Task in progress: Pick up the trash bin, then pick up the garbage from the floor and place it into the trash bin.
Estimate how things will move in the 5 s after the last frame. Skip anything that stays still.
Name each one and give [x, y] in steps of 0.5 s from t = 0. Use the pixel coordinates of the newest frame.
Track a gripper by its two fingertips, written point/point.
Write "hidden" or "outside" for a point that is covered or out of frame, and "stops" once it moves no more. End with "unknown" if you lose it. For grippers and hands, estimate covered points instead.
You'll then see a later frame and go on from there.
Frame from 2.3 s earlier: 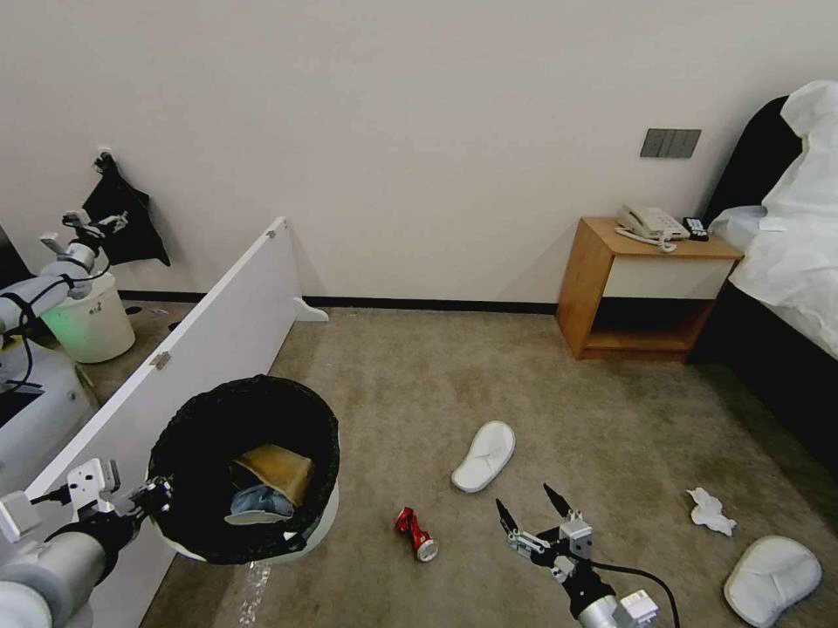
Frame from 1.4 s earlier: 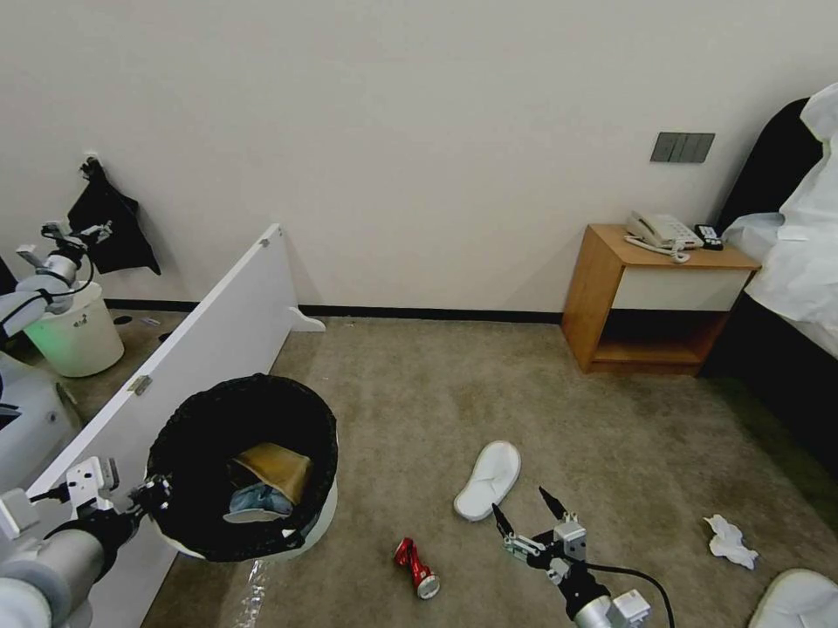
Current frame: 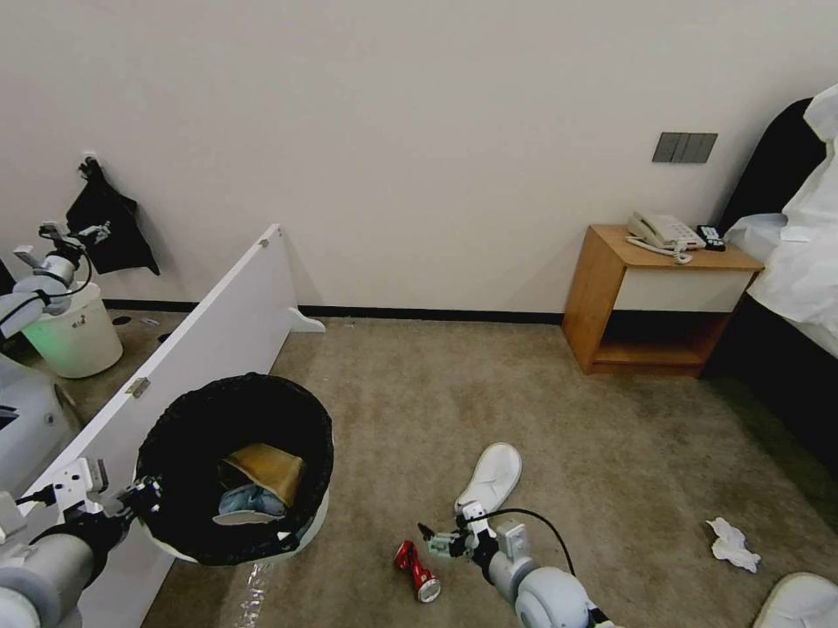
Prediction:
white trash bin with black liner: [236, 470] [235, 469] [235, 468] [234, 467] [236, 468] [238, 468] [248, 473] [274, 484] [283, 488] stops
crushed red soda can: [418, 572] [418, 572] [418, 572] [418, 572] [417, 572] [414, 574] [416, 530] [427, 418] [363, 382] [279, 365] [282, 425]
robot's left gripper: [163, 474]/[164, 473] [164, 472]/[166, 472] [164, 472]/[165, 471] [163, 472]/[164, 471] [164, 471]/[166, 471] [164, 471]/[166, 471] [174, 475]/[175, 474] [203, 481]/[204, 480] [216, 487]/[218, 486] stops
robot's right gripper: [462, 508]/[422, 527] [456, 543]/[416, 566] [455, 555]/[415, 577] [444, 561]/[404, 583] [441, 568]/[409, 587] [432, 579]/[412, 590] [428, 540]/[409, 551] [451, 422]/[429, 432] [384, 368]/[362, 387] [300, 367]/[278, 394] [295, 437]/[274, 465]

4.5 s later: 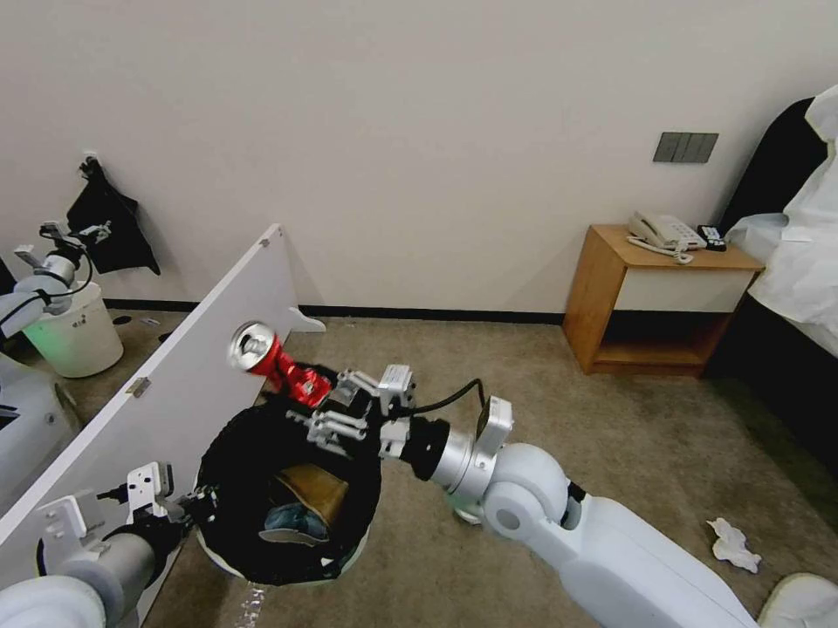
white trash bin with black liner: [288, 491] [288, 490] [288, 490] [287, 492] [285, 493] [275, 499] [263, 511] [249, 514] [234, 516] stops
crushed red soda can: [279, 365] [282, 425] [291, 509] [290, 527] [286, 527] [276, 533] [263, 546] [252, 550] [242, 552] stops
white slipper: [803, 619] [803, 619] [803, 619] [803, 619] [803, 619] [803, 619] [803, 619] [803, 619] [803, 619] [792, 612] [766, 594]
robot's left gripper: [220, 484]/[221, 484] [220, 483]/[221, 483] [221, 483]/[222, 482] [221, 484]/[222, 483] [215, 487]/[216, 487] [206, 493]/[207, 493] [191, 505]/[192, 504] [188, 504]/[190, 503] [170, 508]/[171, 508] [153, 513]/[154, 512] [159, 515]/[160, 514]
robot's right gripper: [300, 367]/[278, 394] [295, 437]/[274, 465] [309, 445]/[278, 483] [309, 426]/[267, 486] [421, 331]/[377, 364] [525, 372]/[477, 394] [588, 444]/[532, 460] [592, 521]/[536, 540] [613, 536]/[553, 550] [625, 549]/[563, 562] [630, 555]/[566, 567]

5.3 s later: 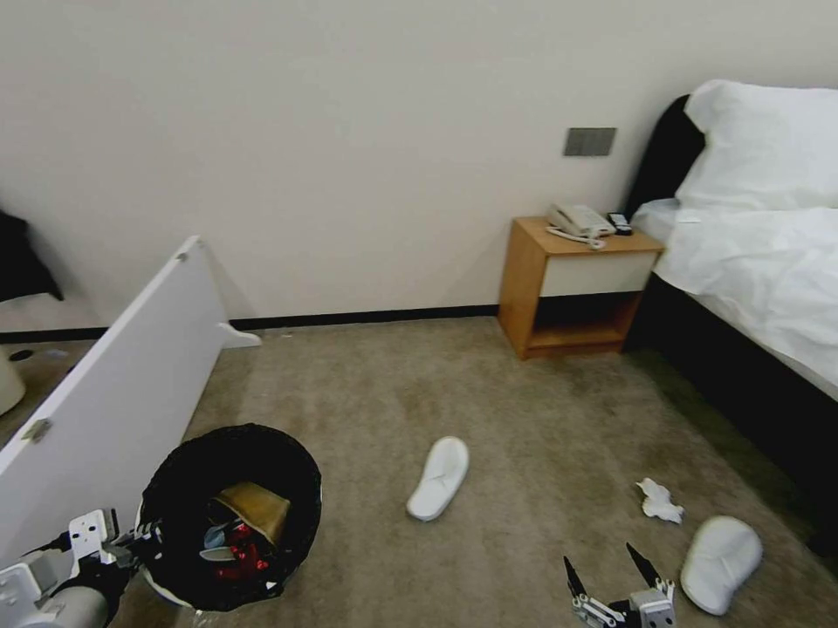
white slipper: [720, 564] [700, 551] [700, 551] [704, 556] [708, 561] [712, 567] [718, 575] [723, 584] [728, 593] stops
robot's right gripper: [631, 553]/[568, 564] [638, 551]/[574, 561] [687, 563]/[618, 560] [741, 569]/[663, 558] [727, 575]/[653, 569] [725, 574]/[651, 569] [728, 572]/[653, 566] [737, 580]/[663, 568] [747, 595]/[679, 569] [732, 605]/[673, 572] [731, 593]/[675, 560]

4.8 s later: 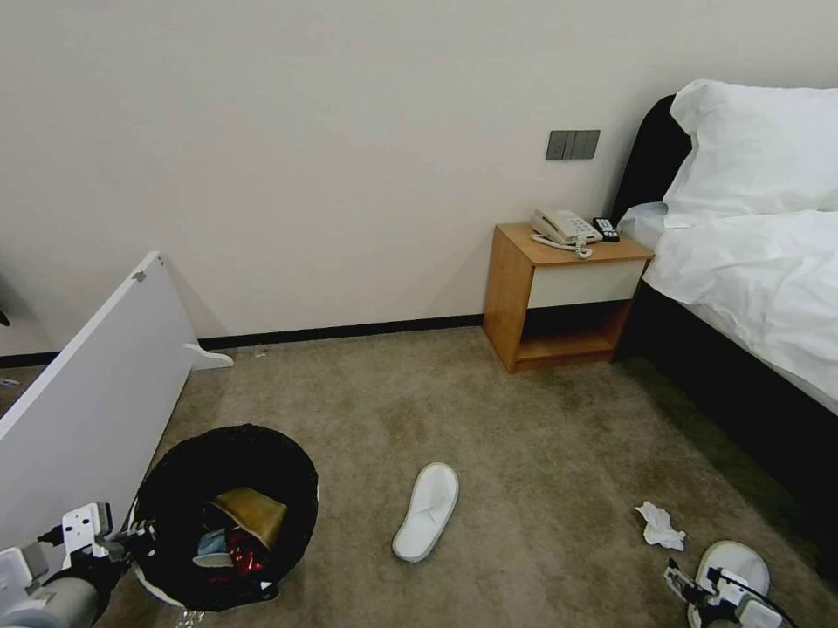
white trash bin with black liner: [225, 518] [225, 518] [226, 517] [226, 516] [227, 515] [228, 514] [230, 515] [233, 517] [236, 519] [245, 521] [255, 523]
crushed red soda can: [242, 552] [244, 553] [244, 552] [245, 550] [246, 549] [246, 548] [248, 549] [252, 551] [256, 553] [263, 556] [270, 559]
white slipper: [728, 593] [728, 593] [728, 593] [728, 593] [728, 593] [728, 593] [733, 586] [741, 574] [749, 562] [656, 453] [537, 320]
robot's left gripper: [155, 516]/[157, 515] [154, 518]/[155, 517] [153, 516]/[154, 515] [154, 515]/[155, 514] [157, 514]/[158, 513] [156, 514]/[158, 514] [155, 513]/[157, 513] [155, 514]/[156, 513] [165, 517]/[166, 516] [177, 521]/[178, 520] [180, 517]/[181, 517]
robot's right gripper: [729, 599]/[673, 566] [750, 590]/[691, 557] [760, 600]/[701, 564] [750, 599]/[694, 562] [760, 596]/[704, 559] [752, 601]/[698, 563] [744, 589]/[715, 569] [733, 580]/[733, 580] [749, 561]/[749, 561] [743, 413]/[742, 413] [603, 276]/[602, 276]

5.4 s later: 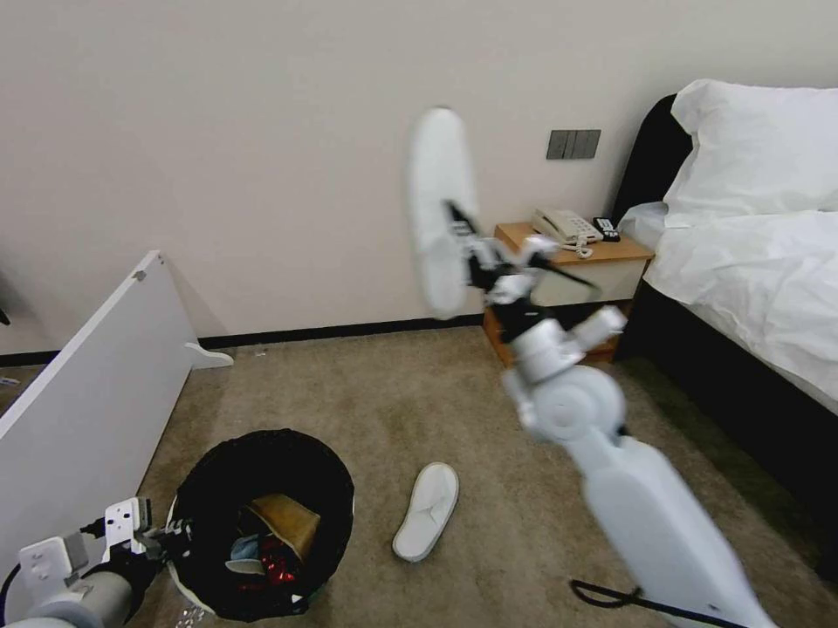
white trash bin with black liner: [263, 525] [265, 524] [265, 520] [265, 518] [271, 520] [271, 525] [268, 521] [262, 515] [244, 505] [218, 495] [219, 496]
crushed red soda can: [276, 561] [280, 561] [285, 558] [289, 555] [298, 560] [298, 567] hidden hidden hidden hidden hidden
white slipper: [443, 213] [289, 254] [235, 339] [234, 404] [236, 438] [231, 463] [244, 487] [256, 505] [236, 496] [211, 487] [213, 489]
robot's left gripper: [192, 516]/[194, 515] [195, 513]/[196, 512] [197, 511]/[198, 511] [197, 508]/[198, 508] [207, 512]/[208, 512] [208, 520]/[209, 519] [204, 517]/[205, 516] [196, 513]/[197, 513] [167, 504]/[168, 503] [146, 503]/[147, 502] [152, 508]/[153, 507]
robot's right gripper: [427, 209]/[427, 209] [284, 261]/[283, 261] [242, 343]/[241, 343] [241, 408]/[241, 408] [245, 437]/[245, 437] [235, 456]/[235, 456] [248, 452]/[226, 474] [265, 430]/[220, 476] [380, 334]/[338, 353] [507, 395]/[461, 403] [569, 500]/[520, 505]

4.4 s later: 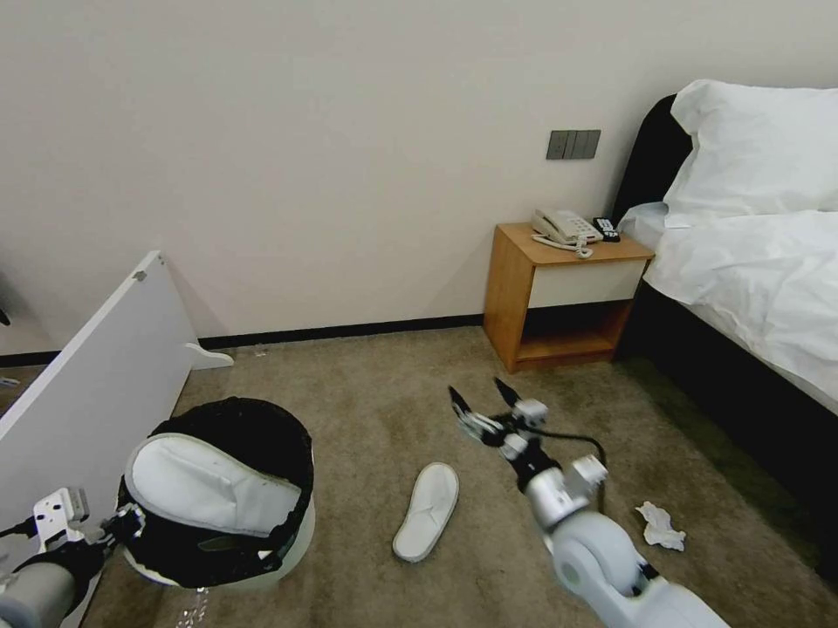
robot's right gripper: [490, 379]/[445, 387] [561, 484]/[512, 491] [574, 532]/[524, 540] [571, 537]/[521, 546] [569, 541]/[519, 550] [567, 542]/[517, 552] [554, 538]/[503, 541] [490, 540]/[441, 535] [460, 504]/[414, 502] [459, 507]/[416, 499] [454, 535]/[412, 522]

